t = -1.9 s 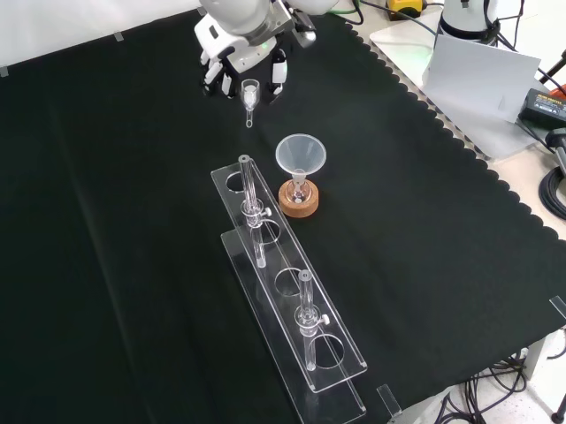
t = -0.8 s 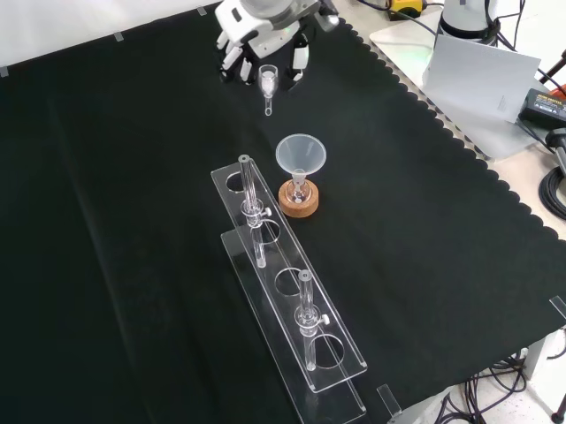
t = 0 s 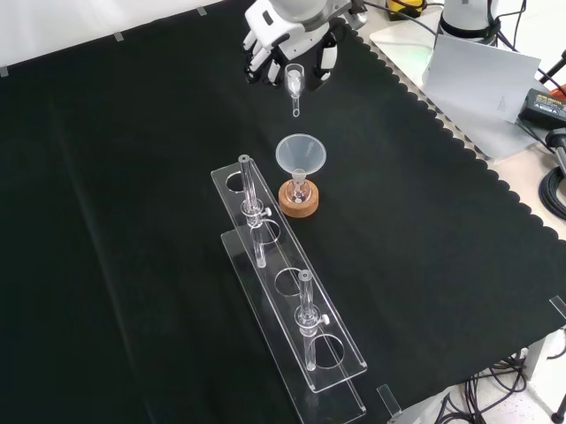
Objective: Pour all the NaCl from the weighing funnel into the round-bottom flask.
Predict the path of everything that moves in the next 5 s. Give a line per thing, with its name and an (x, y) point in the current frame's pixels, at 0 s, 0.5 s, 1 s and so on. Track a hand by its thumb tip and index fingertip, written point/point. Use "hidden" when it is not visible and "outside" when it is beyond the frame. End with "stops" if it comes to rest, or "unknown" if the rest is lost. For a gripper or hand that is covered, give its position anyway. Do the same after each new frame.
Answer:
glass weighing funnel: (294, 85) (298, 95) (297, 107) (296, 111) (297, 110) (299, 110) (298, 107) (297, 105) (297, 104) (299, 105) hidden
white five-fingered robot hand: (313, 86)/(278, 82) (316, 95)/(281, 92) (314, 105)/(281, 104) (313, 108)/(280, 108) (315, 107)/(281, 107) (316, 105)/(283, 105) (315, 101)/(282, 102) stops

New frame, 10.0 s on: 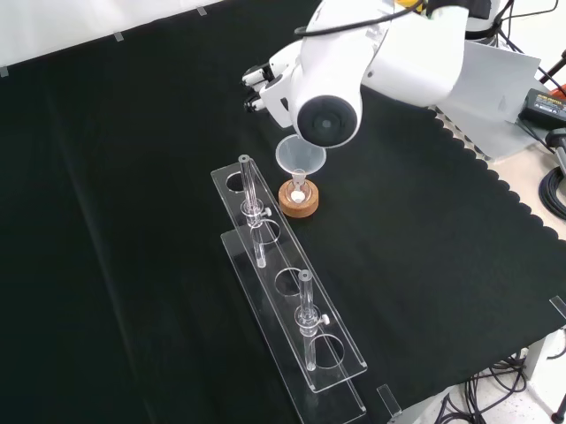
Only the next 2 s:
glass weighing funnel: hidden (292, 104) (289, 102) (285, 97) (281, 91)
white five-fingered robot hand: (315, 100)/(281, 102) (310, 98)/(276, 98) (306, 98)/(273, 96) (304, 95)/(269, 92) (301, 91)/(265, 87)

